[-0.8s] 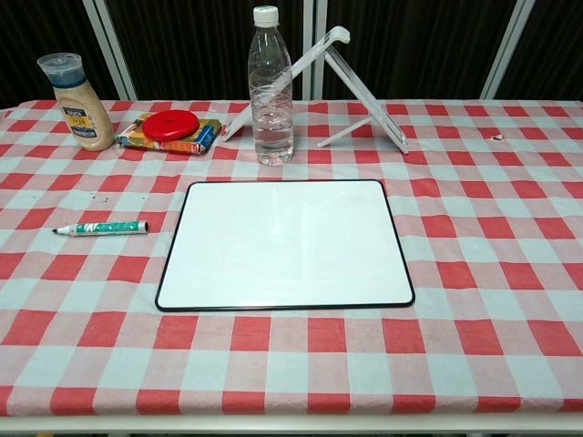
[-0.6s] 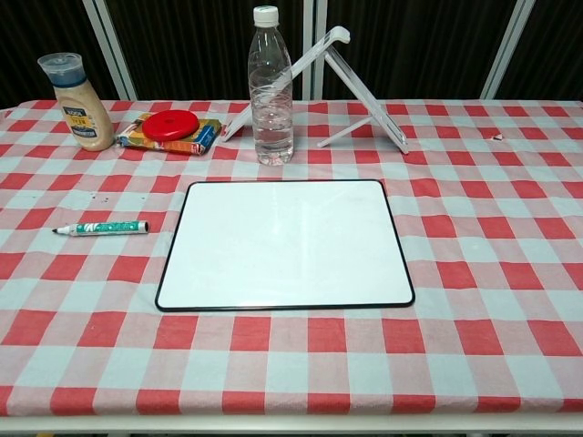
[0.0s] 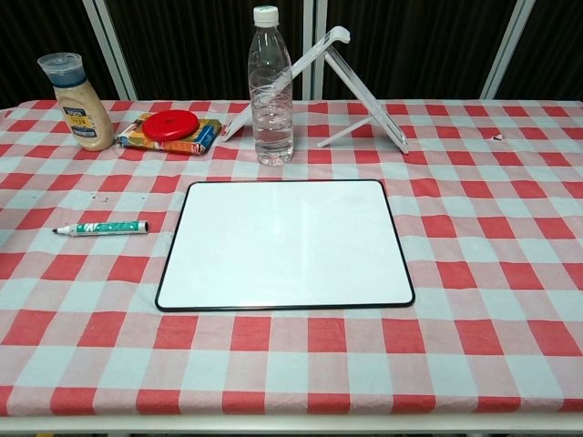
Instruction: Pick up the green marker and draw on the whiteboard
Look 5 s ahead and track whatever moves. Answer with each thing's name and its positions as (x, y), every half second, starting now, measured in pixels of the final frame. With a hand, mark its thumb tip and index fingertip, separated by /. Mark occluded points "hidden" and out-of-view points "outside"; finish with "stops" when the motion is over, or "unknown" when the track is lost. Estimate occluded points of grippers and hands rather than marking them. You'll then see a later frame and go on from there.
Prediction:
green marker: (101, 229) (101, 229) (101, 229) (101, 229) (103, 229) (117, 218) (226, 187) (273, 190) (279, 211) stops
five-fingered robot hand: outside (65, 196)/(92, 152) (94, 225)/(114, 194) (113, 241)/(126, 219) (118, 236)/(126, 219) (135, 223)/(140, 206) (238, 189)/(242, 169) (283, 190)/(286, 171) (290, 212)/(293, 193) stops

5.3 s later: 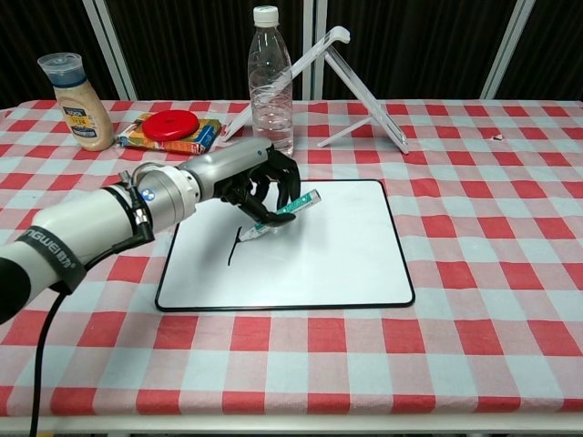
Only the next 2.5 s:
green marker: (281, 217) (317, 214) (276, 190) (139, 188) (108, 207) (108, 208)
five-fingered robot hand: (291, 217)/(295, 198) (330, 215)/(333, 196) (290, 193)/(295, 175) (153, 194)/(165, 177) (117, 204)/(142, 183) outside

